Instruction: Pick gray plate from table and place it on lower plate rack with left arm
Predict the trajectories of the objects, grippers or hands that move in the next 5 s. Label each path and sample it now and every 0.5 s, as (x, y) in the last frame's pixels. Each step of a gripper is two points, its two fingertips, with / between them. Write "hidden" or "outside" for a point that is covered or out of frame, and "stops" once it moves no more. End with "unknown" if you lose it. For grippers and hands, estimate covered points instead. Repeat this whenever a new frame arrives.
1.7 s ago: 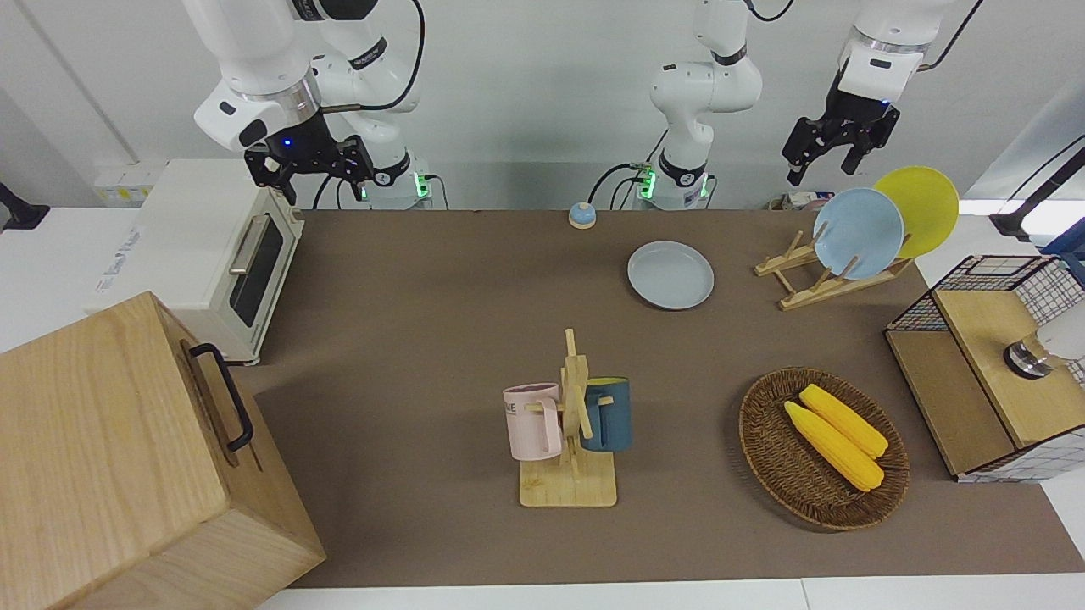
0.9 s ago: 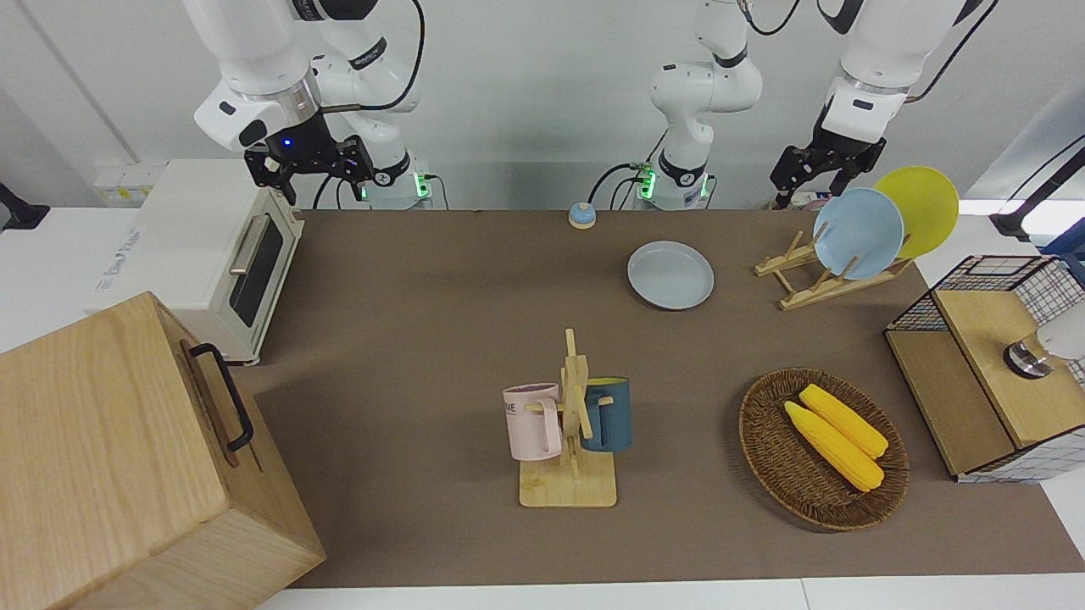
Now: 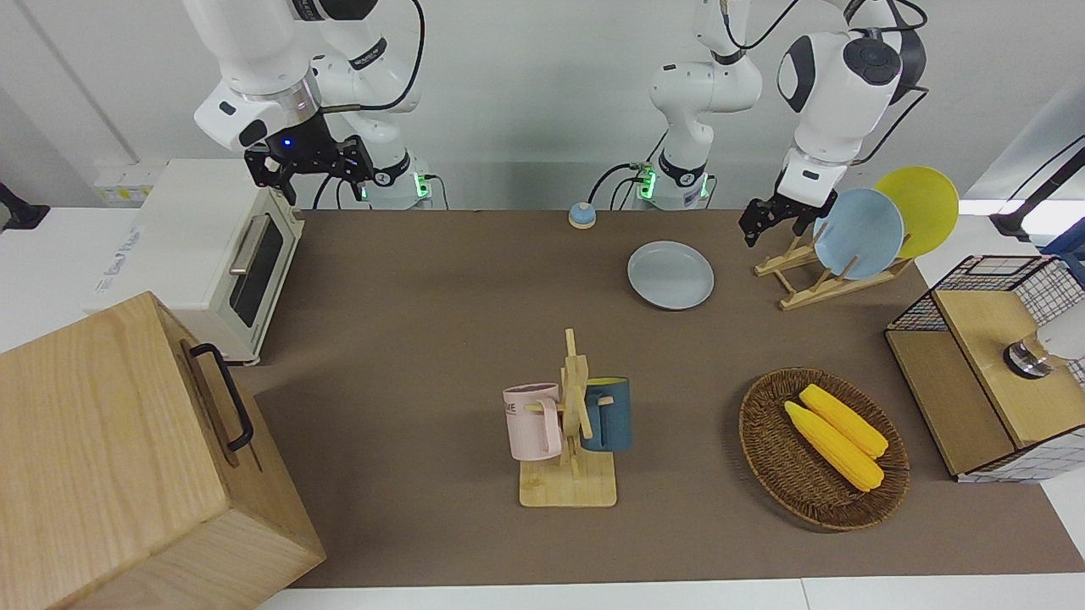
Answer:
gray plate: (670, 274) (670, 274) (670, 274) (670, 274) (670, 274) (671, 275) (674, 276) (675, 276) (675, 277) (676, 279) (693, 276)
robot's left gripper: (752, 243)/(796, 232) (730, 261)/(771, 252) (715, 265)/(752, 256) (700, 265)/(735, 256) (699, 272)/(726, 265) (703, 272)/(719, 268) (707, 272)/(715, 269) (709, 270)/(711, 270) (709, 270)/(710, 269) (713, 269)/(714, 268) (718, 267)/(720, 267)

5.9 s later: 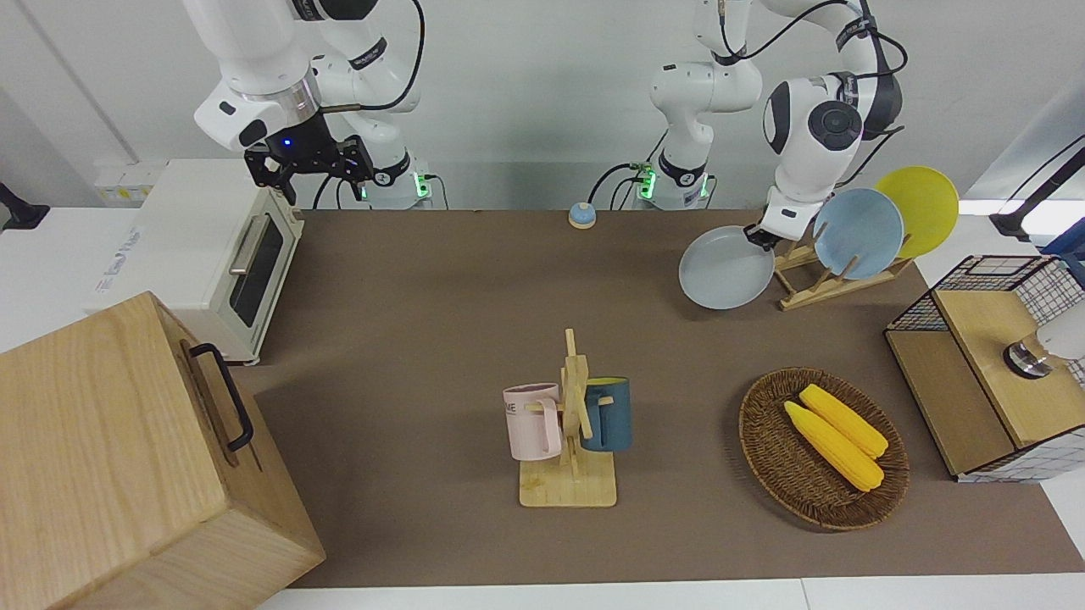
gray plate: (727, 268) (764, 245) (798, 225) (806, 225) (815, 233) (814, 245) (812, 251) (819, 250) (821, 252) (812, 258) (809, 259)
robot's left gripper: (769, 246)/(771, 245) (802, 216)/(803, 215) (835, 189)/(837, 188) (839, 187)/(840, 185) (848, 195)/(849, 194) (843, 207)/(845, 205) (836, 217)/(837, 215) (847, 211)/(848, 209) (845, 213)/(846, 212) (833, 225)/(834, 224) (829, 227)/(831, 225)

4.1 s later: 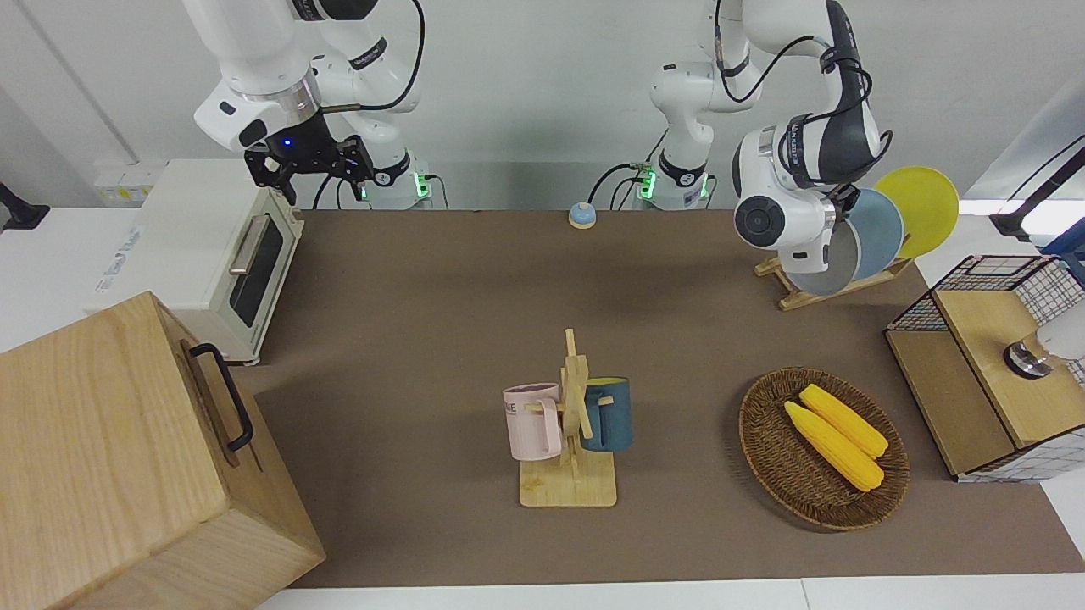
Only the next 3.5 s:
robot's left gripper: (842, 216)/(844, 215) (830, 227)/(832, 225) (826, 230)/(832, 223) (800, 248)/(830, 218) (751, 274)/(788, 243) (746, 269)/(786, 240) (781, 226)/(828, 212) (786, 194)/(839, 189)

